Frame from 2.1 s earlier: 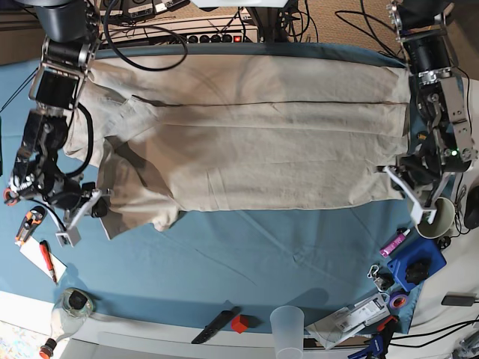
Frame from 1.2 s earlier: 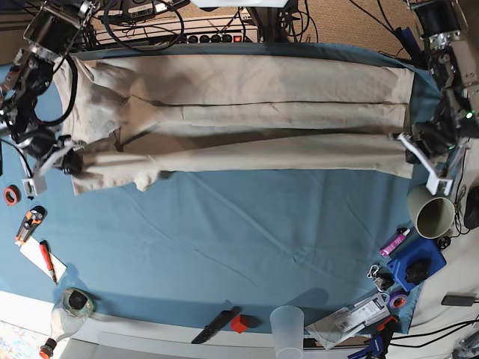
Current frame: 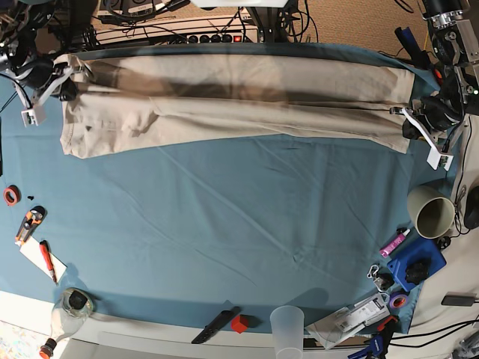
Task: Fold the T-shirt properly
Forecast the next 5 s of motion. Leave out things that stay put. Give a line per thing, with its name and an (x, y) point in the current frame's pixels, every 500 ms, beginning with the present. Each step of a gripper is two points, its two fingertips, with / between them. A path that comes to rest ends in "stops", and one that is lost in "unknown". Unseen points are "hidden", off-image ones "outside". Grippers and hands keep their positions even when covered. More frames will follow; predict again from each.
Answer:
beige T-shirt: (229, 100) (229, 100) (228, 99) (228, 99) (228, 100) (223, 100) (204, 100) (177, 101) (171, 101) stops
robot's left gripper: (406, 138)/(405, 137) (405, 127)/(397, 125) (409, 120)/(392, 118) (390, 111)/(377, 112) (378, 108)/(376, 108) (380, 118)/(377, 117) (340, 108)/(337, 106) (240, 111)/(237, 108) (188, 108)/(185, 106) (197, 117)/(177, 100) (214, 107)/(204, 99)
robot's right gripper: (74, 88)/(74, 88) (75, 86)/(71, 87) (76, 86)/(71, 87) (76, 85)/(71, 86) (76, 85)/(71, 86) (75, 86)/(71, 87) (75, 87)/(70, 88) (75, 87)/(70, 88) (75, 87)/(70, 88) (75, 87)/(70, 88) (21, 98)/(17, 97)

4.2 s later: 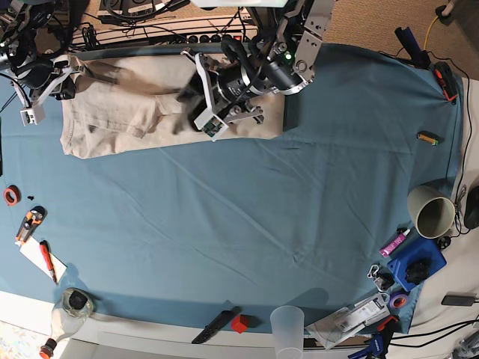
beige T-shirt: (171, 101) (170, 101) (169, 101) (168, 102) (168, 102) (171, 102) (172, 102) (163, 105) (151, 108) (134, 110) (144, 110)
robot's left gripper: (192, 113)/(177, 100) (196, 117)/(179, 102) (224, 98)/(213, 90) (226, 83)/(215, 75) (227, 84)/(216, 76) (229, 85)/(219, 77) (228, 87)/(218, 79) (228, 87)/(217, 79) (228, 87)/(217, 79) (232, 81)/(221, 73) (272, 83)/(260, 76)
robot's right gripper: (75, 87)/(70, 88) (66, 92)/(61, 93) (9, 99)/(0, 98) (26, 106)/(14, 104) (61, 121)/(57, 116) (93, 117)/(89, 113) (106, 112)/(102, 109) (108, 111)/(108, 110) (62, 133)/(61, 132) (59, 135)/(58, 135) (103, 131)/(102, 131)

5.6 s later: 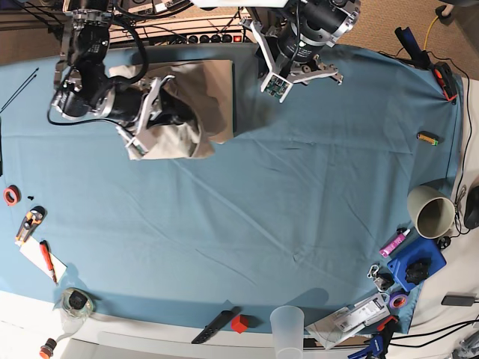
beige T-shirt: (174, 108) (174, 108) (175, 108) (177, 105) (178, 99) stops
robot's left gripper: (271, 86)/(259, 80) (270, 87)/(259, 81) (270, 88)/(258, 81) (269, 90)/(257, 84) (268, 92)/(256, 85) (267, 96)/(255, 90) (293, 107)/(281, 101) (348, 128)/(342, 126) (399, 97)/(398, 97) (393, 35)/(392, 35) outside
robot's right gripper: (189, 108)/(188, 109) (197, 117)/(192, 123) (104, 166)/(103, 166) (172, 117)/(171, 117) (199, 106)/(199, 106) (186, 127)/(185, 127) (178, 106)/(178, 107) (160, 97)/(160, 97) (112, 99)/(111, 99) (102, 38)/(101, 38) outside

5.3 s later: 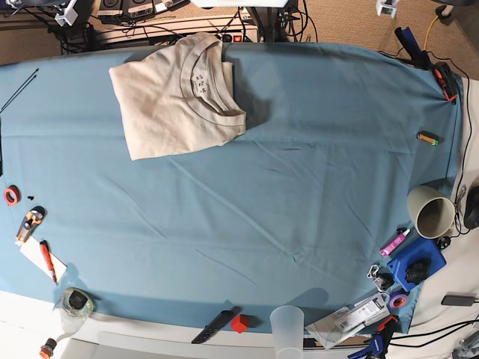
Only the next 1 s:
robot's left gripper: outside outside (344, 8)/(343, 8)
robot's right gripper: outside outside (155, 11)/(155, 11)

